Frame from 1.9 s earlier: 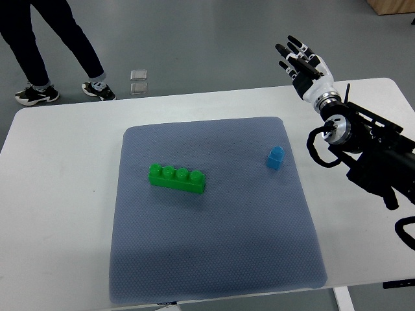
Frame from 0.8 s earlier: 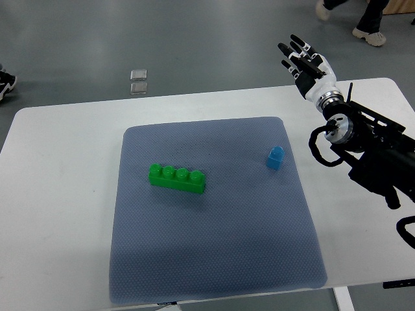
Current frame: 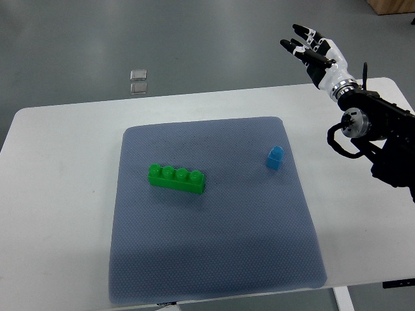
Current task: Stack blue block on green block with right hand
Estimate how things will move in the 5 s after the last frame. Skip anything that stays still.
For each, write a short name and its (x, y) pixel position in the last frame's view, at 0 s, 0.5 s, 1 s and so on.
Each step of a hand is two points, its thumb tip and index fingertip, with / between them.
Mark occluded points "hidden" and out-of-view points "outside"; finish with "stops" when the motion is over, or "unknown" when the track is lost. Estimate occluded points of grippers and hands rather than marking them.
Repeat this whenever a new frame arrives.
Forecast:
right robot hand: (296, 54)/(281, 42) (277, 88)/(272, 58) (285, 133)/(262, 113) (294, 155)/(269, 143) (287, 163)/(263, 152) (288, 162)/(264, 151) (290, 162)/(266, 152) (289, 161)/(266, 152) (285, 160)/(265, 153) (283, 160)/(266, 155) (280, 157)/(266, 153)

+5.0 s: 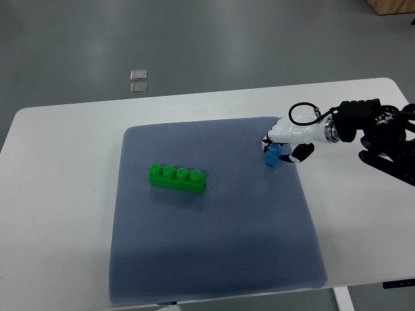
small blue block: (274, 155) (251, 147) (201, 144) (179, 159) (174, 164) (174, 165) (176, 166) (178, 167) (181, 168) (183, 172) (184, 173)
right robot hand: (280, 157)/(266, 153) (258, 150)/(243, 146) (208, 146)/(192, 143) (187, 161)/(170, 159) (181, 165)/(164, 163) (181, 166)/(163, 164) (183, 167)/(166, 164) (185, 167)/(168, 165) (188, 169)/(171, 167) (190, 172)/(173, 170) (191, 174)/(174, 171)

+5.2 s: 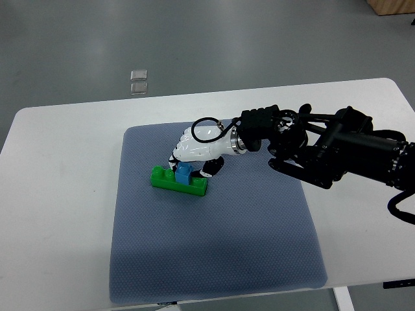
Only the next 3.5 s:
right robot hand: (191, 174)/(174, 171) (193, 176)/(176, 173) (196, 167)/(176, 162) (201, 155)/(177, 148) (216, 127)/(194, 112) (238, 87)/(227, 61) (269, 70)/(270, 47) (291, 69)/(276, 58)

